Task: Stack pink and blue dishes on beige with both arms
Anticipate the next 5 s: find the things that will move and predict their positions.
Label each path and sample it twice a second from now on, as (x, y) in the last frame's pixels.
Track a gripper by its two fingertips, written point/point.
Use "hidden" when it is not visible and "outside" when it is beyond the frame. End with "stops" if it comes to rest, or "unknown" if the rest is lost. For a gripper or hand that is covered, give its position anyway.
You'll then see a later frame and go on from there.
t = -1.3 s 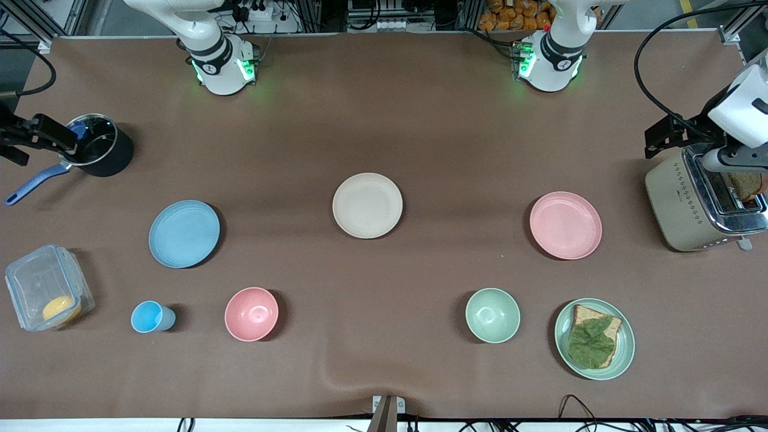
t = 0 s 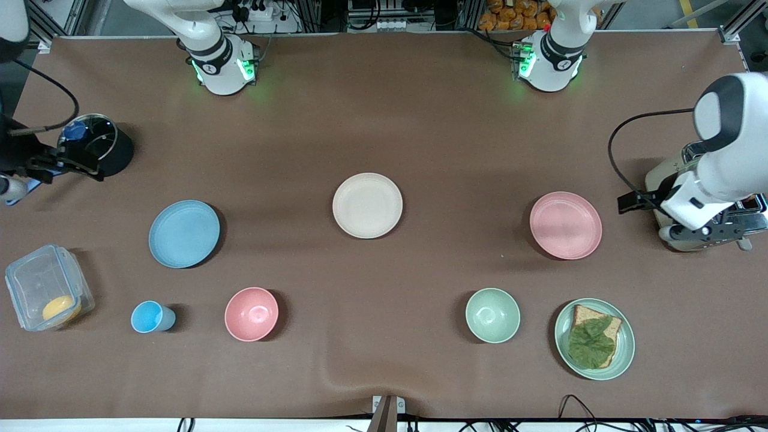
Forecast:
pink plate: (565, 226) (565, 226) (565, 226) (565, 226) (563, 226) (553, 223) (503, 211) (431, 204) (386, 202) (369, 198) (366, 201)
robot's left gripper: (621, 211)/(661, 210) (598, 220)/(632, 218) (585, 224)/(614, 221) (585, 224)/(603, 222) (592, 225)/(597, 224) (588, 223)/(591, 223) (547, 209)/(549, 209) (458, 197)/(460, 197) (413, 189)/(415, 189) (399, 187)/(401, 186) (395, 190)/(397, 189)
robot's right gripper: (56, 180)/(103, 178) (136, 221)/(177, 215) (107, 221)/(145, 218) (116, 217)/(150, 215) (125, 226)/(156, 227) (138, 227)/(167, 229) (143, 228)/(169, 230) (154, 232)/(161, 232) (153, 234)/(155, 234) (143, 233)/(145, 233) (145, 229)/(147, 229)

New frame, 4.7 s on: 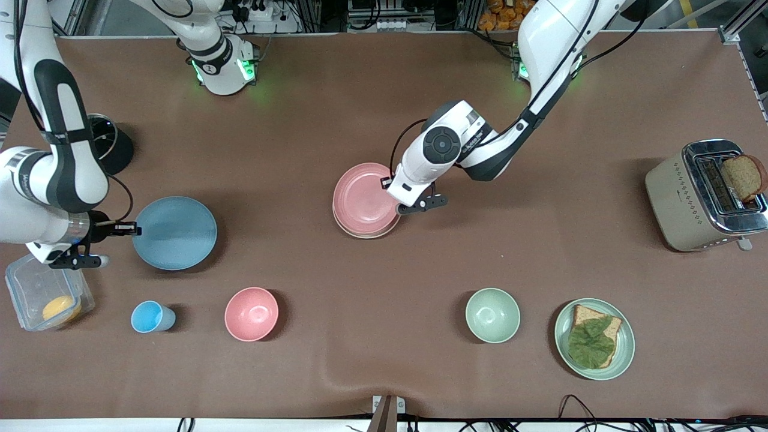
blue plate: (174, 233) (196, 227) (206, 222) (226, 216) (293, 206) (352, 197) (368, 194) stops
robot's left gripper: (396, 187)/(398, 187) (394, 191)/(396, 190) (388, 193)/(402, 190) (397, 209)/(427, 200) (483, 215)/(521, 205) (540, 187)/(585, 178) (609, 172)/(658, 166) (626, 163)/(676, 157) (640, 159)/(690, 151) stops
robot's right gripper: (137, 231)/(139, 231) (161, 226)/(163, 226) (171, 221)/(173, 221) (184, 217)/(186, 217) (261, 208)/(263, 207) (321, 195)/(322, 194) (335, 191)/(336, 191) (335, 192)/(337, 192) (338, 191)/(339, 191) (328, 191)/(347, 193) (256, 198)/(283, 201)

